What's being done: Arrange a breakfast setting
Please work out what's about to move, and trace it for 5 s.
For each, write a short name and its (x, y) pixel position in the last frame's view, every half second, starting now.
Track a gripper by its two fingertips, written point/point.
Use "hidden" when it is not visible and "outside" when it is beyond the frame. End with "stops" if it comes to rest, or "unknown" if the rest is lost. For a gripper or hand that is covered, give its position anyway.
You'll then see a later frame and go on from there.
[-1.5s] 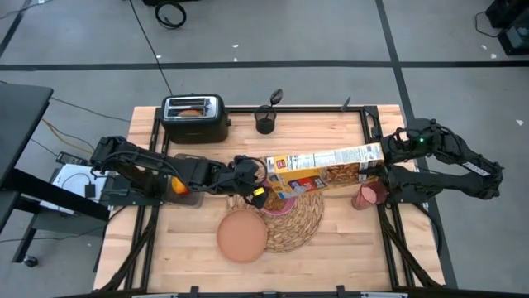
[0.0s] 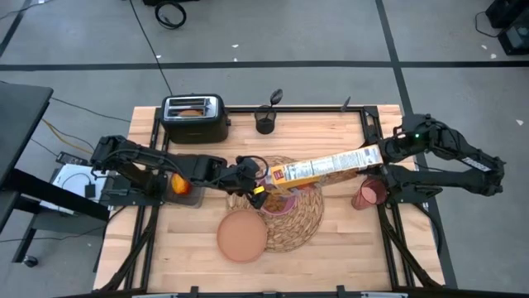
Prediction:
yellow cereal box: (326, 170) (324, 170) (323, 171) (322, 171) (323, 168) (323, 168) (326, 168) (331, 169) (335, 169) (390, 132) (456, 85)
robot's left gripper: (257, 185)/(268, 194) (257, 185)/(267, 194) (257, 184)/(267, 194) (257, 184)/(268, 194) (257, 185)/(268, 194) (257, 184)/(268, 193) (256, 180)/(266, 189) (259, 174)/(268, 182) (261, 170)/(269, 178) (251, 128)/(256, 140) (244, 97)/(252, 112)
robot's right gripper: (354, 173)/(348, 157) (351, 174)/(345, 159) (352, 172)/(346, 157) (352, 173)/(346, 158) (353, 172)/(347, 156) (352, 172)/(346, 156) (359, 172)/(353, 157) (360, 175)/(354, 160) (365, 172)/(359, 157) (375, 164)/(367, 149) (448, 121)/(439, 101)

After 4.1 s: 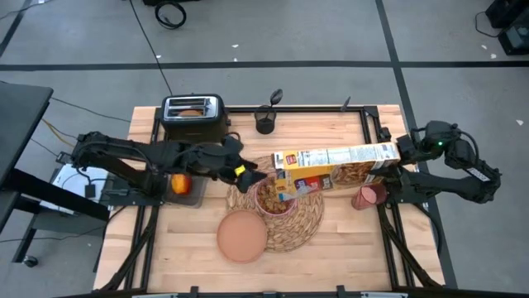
yellow cereal box: (336, 169) (403, 123) (469, 76) (416, 54) (346, 64) (318, 69) (312, 65) (285, 56) (282, 81) (276, 94) (281, 94)
robot's left gripper: (259, 166)/(267, 174) (246, 120)/(250, 134) (255, 95)/(264, 111) (291, 96)/(298, 114) (298, 99)/(302, 121) (304, 96)/(308, 118) (302, 92)/(306, 108) (275, 80)/(279, 98) (247, 106)/(248, 125) (261, 109)/(262, 127) (261, 104)/(263, 122)
robot's right gripper: (367, 172)/(361, 157) (380, 160)/(372, 144) (474, 115)/(463, 93) (425, 98)/(414, 79) (380, 101)/(371, 83) (357, 106)/(348, 89) (343, 107)/(336, 88) (327, 128)/(320, 104) (344, 116)/(340, 89) (325, 114)/(317, 81) (338, 125)/(323, 93)

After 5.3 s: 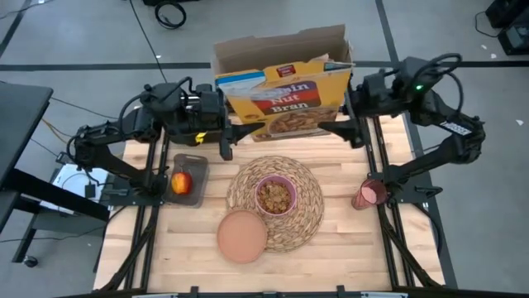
yellow cereal box: (285, 89) (290, 94) (296, 100) (306, 99) (338, 94) (349, 104) (354, 108) (359, 109) (362, 109) stops
robot's left gripper: (262, 103)/(264, 121) (268, 113)/(271, 129) (268, 111)/(272, 131) (228, 96)/(235, 118) (206, 112)/(210, 131) (228, 131)/(231, 151) (230, 129)/(232, 148) (231, 136)/(231, 157) (231, 136)/(231, 158) (228, 142)/(229, 164) (227, 129)/(232, 149)
robot's right gripper: (318, 126)/(309, 93) (311, 123)/(303, 95) (305, 118)/(302, 104) (309, 105)/(310, 96) (343, 89)/(350, 84) (347, 108)/(354, 105) (352, 109)/(360, 107) (355, 111)/(370, 108) (369, 104)/(385, 100) (372, 87)/(384, 80) (341, 87)/(352, 75)

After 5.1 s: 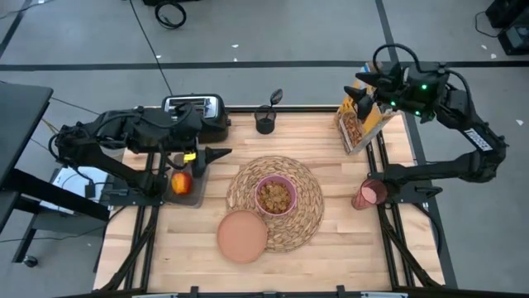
metal spoon: (271, 107) (271, 107) (271, 107) (271, 107) (271, 107) (271, 107) (271, 107) (270, 105) (269, 103) (266, 94) (275, 98)
robot's left gripper: (227, 129)/(232, 149) (229, 117)/(237, 135) (225, 108)/(233, 126) (213, 109)/(220, 128) (213, 116)/(219, 134) (211, 111)/(219, 130) (211, 111)/(219, 129) (211, 111)/(219, 129) (211, 110)/(219, 129) (209, 107)/(218, 126) (222, 112)/(225, 134)
robot's right gripper: (342, 87)/(353, 75) (317, 102)/(324, 87) (270, 128)/(278, 112) (250, 118)/(263, 112) (266, 102)/(280, 104) (272, 93)/(284, 98) (266, 97)/(275, 100) (268, 95)/(273, 97) (267, 92)/(267, 92) (267, 76)/(268, 76) (274, 81)/(274, 81)

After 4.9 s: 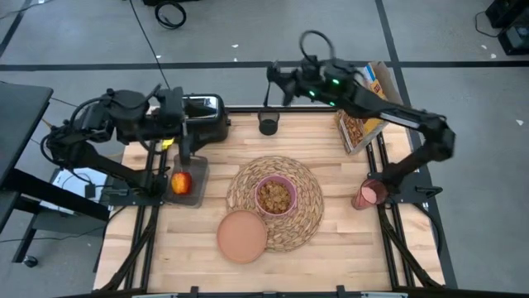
metal spoon: (269, 87) (299, 144) (322, 191) (316, 199) (315, 199) (313, 198) stops
robot's left gripper: (219, 112)/(223, 133) (258, 120)/(264, 142) (253, 106)/(262, 126) (219, 102)/(227, 124) (199, 110)/(204, 131) (200, 121)/(203, 143) (200, 121)/(203, 144) (200, 121)/(202, 144) (200, 121)/(203, 143) (201, 120)/(203, 142) (202, 117)/(204, 140)
robot's right gripper: (270, 73)/(270, 73) (301, 123)/(302, 123) (312, 173)/(312, 173) (308, 189)/(308, 189) (310, 183)/(310, 183) (309, 179)/(310, 179) (308, 183)/(309, 183) (309, 180)/(310, 180) (305, 178)/(311, 179) (305, 178)/(312, 178) (308, 191)/(315, 191)

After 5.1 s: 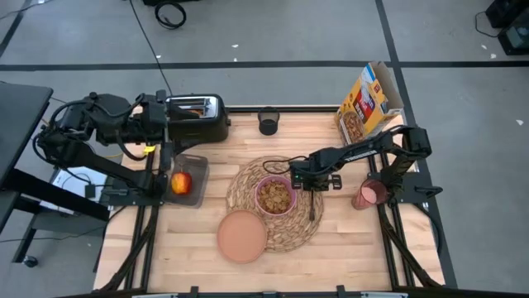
robot's left gripper: (202, 117)/(205, 139) (202, 116)/(205, 138) (202, 117)/(205, 139) (202, 117)/(205, 139) (202, 120)/(206, 142) (184, 152)/(195, 163) (191, 146)/(205, 153) (186, 115)/(196, 126) (185, 110)/(188, 122) (187, 110)/(188, 116) (188, 114)/(189, 116)
robot's right gripper: (309, 191)/(315, 192) (311, 191)/(312, 191) (308, 191)/(310, 191) (307, 193)/(313, 193) (303, 170)/(310, 170) (287, 145)/(294, 140) (287, 146)/(295, 136) (285, 146)/(293, 137) (281, 147)/(289, 141) (273, 158)/(281, 150) (271, 158)/(279, 150)

